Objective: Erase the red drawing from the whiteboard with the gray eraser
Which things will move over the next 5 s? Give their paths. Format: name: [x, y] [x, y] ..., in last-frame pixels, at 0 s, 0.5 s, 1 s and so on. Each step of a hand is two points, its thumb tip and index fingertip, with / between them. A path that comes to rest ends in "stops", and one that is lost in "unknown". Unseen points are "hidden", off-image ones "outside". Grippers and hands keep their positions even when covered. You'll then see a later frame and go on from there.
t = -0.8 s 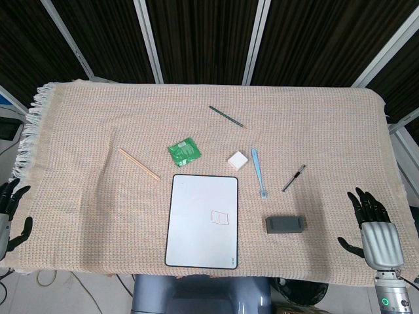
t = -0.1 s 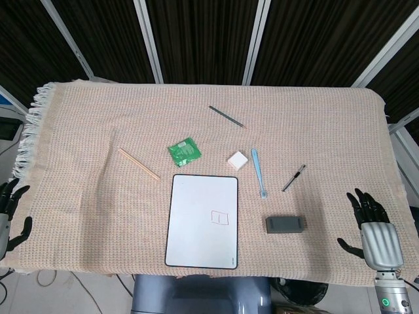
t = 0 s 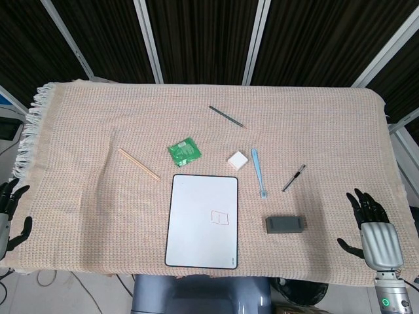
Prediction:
gray eraser: [284, 224] [284, 224] [284, 224] [284, 224] [284, 224] [284, 224] [280, 223] [263, 215] [232, 205] [220, 209] [218, 224]
left robot hand: [29, 217]/[29, 186] [28, 215]/[28, 184] [27, 215]/[27, 184] [27, 214]/[26, 183] [26, 214]/[25, 183] [26, 213]/[24, 183] stops
right robot hand: [338, 239]/[346, 193] [328, 246]/[332, 199] [302, 245]/[291, 198] [292, 240]/[281, 202] [284, 236]/[274, 207] [280, 234]/[272, 213] [275, 231]/[269, 213] [258, 224]/[252, 206] [228, 213]/[221, 196] [215, 218]/[207, 200] [214, 232]/[205, 215]

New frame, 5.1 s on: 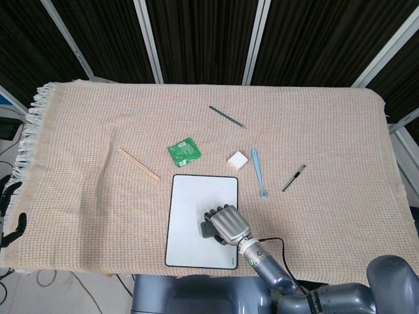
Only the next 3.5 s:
gray eraser: [219, 227] [219, 218] [224, 202] [232, 204] [252, 208] [268, 210] [274, 210] [274, 209]
right robot hand: [215, 235]/[206, 219] [215, 227]/[206, 210] [218, 210]/[211, 193] [227, 211]/[220, 194] [246, 215]/[240, 198] [263, 220]/[256, 199] [273, 223]/[265, 190] [278, 222]/[271, 180]

